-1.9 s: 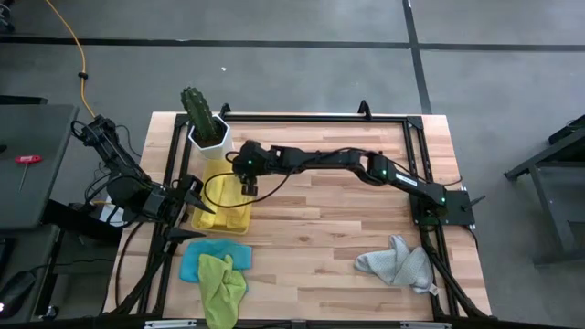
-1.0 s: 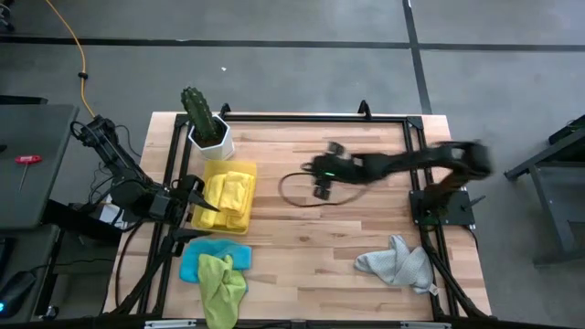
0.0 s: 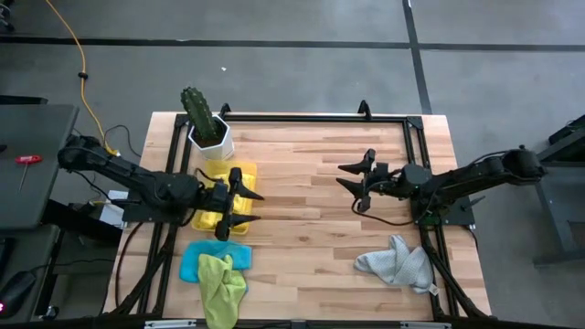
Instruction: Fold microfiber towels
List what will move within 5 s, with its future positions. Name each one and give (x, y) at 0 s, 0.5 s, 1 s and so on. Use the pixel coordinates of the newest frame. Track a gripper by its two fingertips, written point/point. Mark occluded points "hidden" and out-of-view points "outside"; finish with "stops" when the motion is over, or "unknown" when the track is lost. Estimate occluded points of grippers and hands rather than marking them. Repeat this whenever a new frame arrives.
light grey microfiber towel: (399, 266) (399, 266) (399, 266) (399, 266) (399, 266) (397, 265) (388, 261) (345, 228) (335, 216) (326, 203) (319, 193)
robot's left gripper: (265, 200)/(261, 218) (273, 199)/(271, 216) (274, 192)/(274, 209) (274, 193)/(274, 210) (274, 193)/(274, 210) (274, 193)/(274, 210) (274, 193)/(274, 210) (273, 193)/(273, 210) (274, 193)/(274, 210) (292, 196)/(293, 212) (311, 196)/(312, 210)
robot's right gripper: (336, 178)/(338, 168) (336, 179)/(338, 168) (326, 215)/(326, 204) (353, 262)/(356, 252) (359, 270)/(362, 260) (356, 266)/(360, 257) (347, 242)/(347, 242) (317, 199)/(317, 199) (318, 170)/(318, 170) (317, 166)/(317, 166) (314, 166)/(314, 166)

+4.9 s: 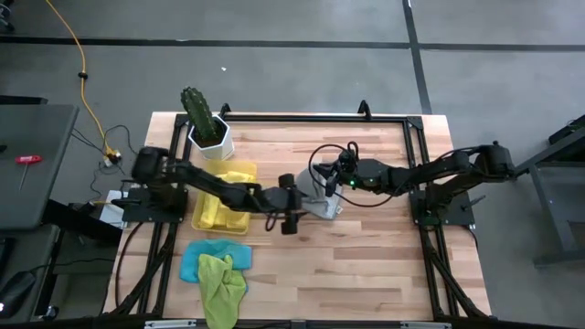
light grey microfiber towel: (319, 193) (319, 193) (319, 193) (319, 192) (317, 190) (316, 190) (317, 190) (317, 190) (317, 189) (320, 179) (326, 155)
robot's left gripper: (309, 197)/(310, 212) (312, 193)/(314, 206) (314, 199)/(314, 199) (305, 198)/(305, 198) (303, 197)/(303, 197) (303, 197)/(303, 197) (303, 197)/(303, 197) (303, 197)/(303, 197) (302, 193)/(302, 194) (290, 149)/(290, 149) (277, 108)/(277, 108)
robot's right gripper: (314, 166)/(314, 166) (313, 167)/(313, 167) (313, 167)/(313, 167) (314, 168)/(317, 164) (319, 168)/(326, 159) (330, 205)/(336, 197) (322, 204)/(326, 196) (322, 202)/(325, 197) (323, 202)/(323, 202) (347, 168)/(347, 168) (383, 143)/(383, 143)

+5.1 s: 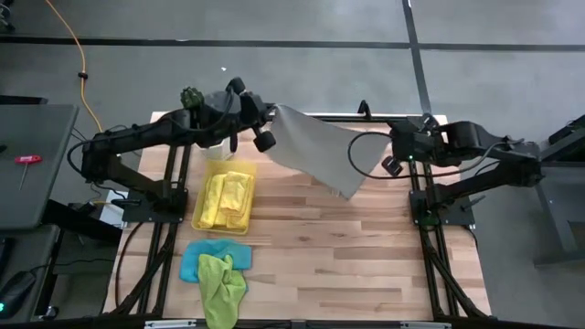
light grey microfiber towel: (327, 148) (330, 133) (331, 112) (331, 103) (325, 123) (326, 146) (326, 166) (325, 186) (325, 190) (324, 184) (324, 182)
robot's left gripper: (276, 104)/(276, 104) (269, 88)/(269, 88) (270, 73)/(270, 73) (266, 70)/(266, 70) (270, 103)/(270, 103) (274, 150)/(274, 150) (267, 181)/(267, 181) (264, 213)/(264, 213) (267, 193)/(267, 193) (267, 165)/(267, 165) (269, 157)/(269, 157)
robot's right gripper: (393, 140)/(393, 140) (410, 119)/(410, 119) (413, 93)/(413, 93) (408, 88)/(408, 88) (396, 112)/(396, 112) (388, 154)/(388, 154) (381, 200)/(381, 200) (385, 241)/(385, 241) (388, 217)/(388, 217) (385, 191)/(385, 191) (385, 175)/(385, 175)

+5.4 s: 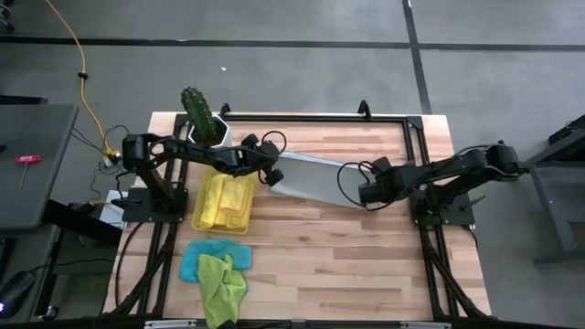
robot's left gripper: (272, 155)/(272, 155) (273, 156)/(273, 156) (274, 153)/(275, 154) (278, 146)/(282, 153) (282, 147)/(287, 152) (289, 151)/(294, 156) (284, 152)/(288, 155) (284, 155)/(286, 158) (283, 154)/(283, 154) (276, 151)/(276, 151) (271, 147)/(274, 152)
robot's right gripper: (387, 175)/(387, 175) (388, 177)/(388, 177) (389, 175)/(389, 175) (382, 173)/(391, 166) (370, 177)/(380, 169) (365, 177)/(375, 169) (361, 177)/(370, 169) stops

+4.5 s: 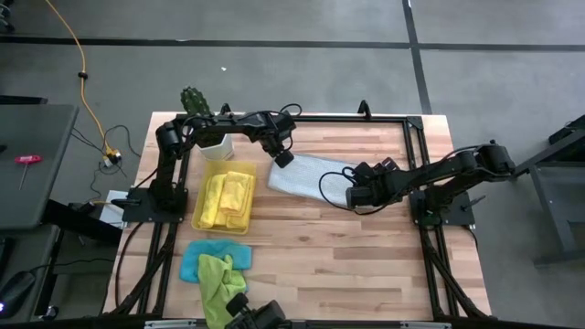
robot's left gripper: (276, 151)/(276, 151) (271, 147)/(274, 152) (278, 171)/(280, 177) (275, 183)/(277, 188) stops
robot's right gripper: (360, 178)/(370, 169) (360, 178)/(370, 170) (361, 183)/(371, 174) (363, 187)/(372, 178) (363, 184)/(374, 178) (379, 174)/(390, 169) (361, 174)/(371, 169) (345, 179)/(354, 172) (339, 191)/(346, 183) (334, 190)/(341, 180) (341, 204)/(346, 194)

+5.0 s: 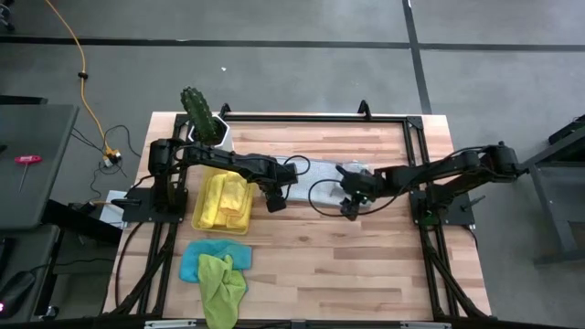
robot's right gripper: (341, 204)/(346, 194) (336, 205)/(341, 196) (331, 199)/(336, 192) (335, 194)/(338, 190) (343, 173)/(345, 171) (371, 166)/(374, 164) (363, 170)/(366, 168) (368, 170)/(368, 170) (372, 165)/(375, 163) (356, 185)/(362, 178) (351, 195)/(356, 187)

